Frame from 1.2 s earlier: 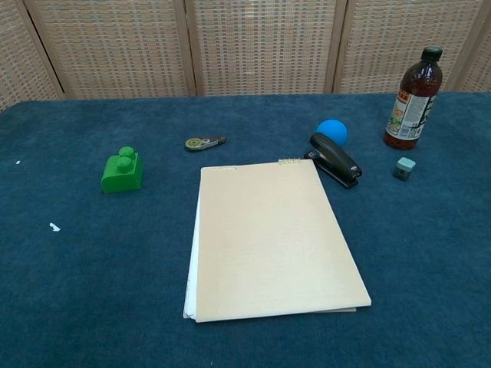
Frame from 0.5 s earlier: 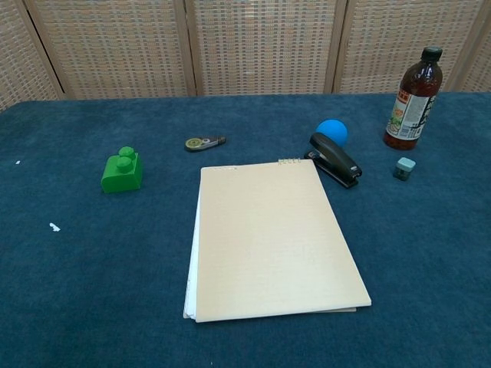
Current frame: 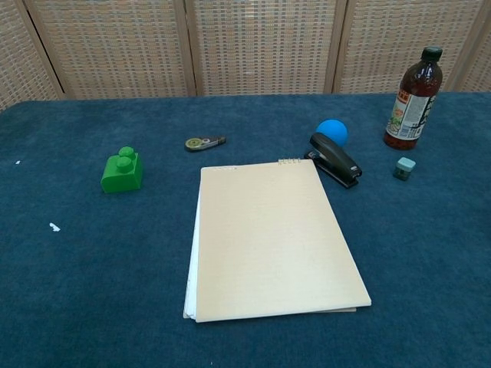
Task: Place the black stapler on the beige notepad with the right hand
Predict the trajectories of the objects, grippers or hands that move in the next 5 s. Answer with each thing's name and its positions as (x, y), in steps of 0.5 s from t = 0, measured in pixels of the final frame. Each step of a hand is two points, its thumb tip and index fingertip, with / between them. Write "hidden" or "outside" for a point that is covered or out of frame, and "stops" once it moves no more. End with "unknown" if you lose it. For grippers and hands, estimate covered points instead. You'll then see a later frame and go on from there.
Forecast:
black stapler: (334, 160) (334, 160) (334, 160) (334, 160) (334, 160) (334, 160) (334, 160) (334, 160) (329, 152) (310, 139) (278, 157)
right robot hand: outside (463, 175)/(433, 113) (357, 182)/(342, 136) (331, 171)/(323, 136) (319, 169)/(316, 137) (322, 167)/(320, 133) (320, 169)/(320, 135) (328, 172)/(330, 138) (327, 168)/(333, 143) (305, 149)/(317, 130) (273, 166)/(288, 144)

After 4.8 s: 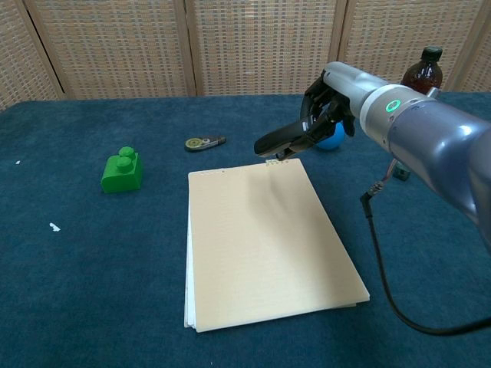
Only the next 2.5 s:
black stapler: (295, 138) (252, 185) (226, 209) (213, 235) (213, 241) (213, 241)
right robot hand: (291, 148)/(305, 127) (247, 192)/(264, 170) (227, 220)/(241, 198) (222, 243)/(224, 201) (253, 223)/(247, 164) (374, 180)/(355, 95)

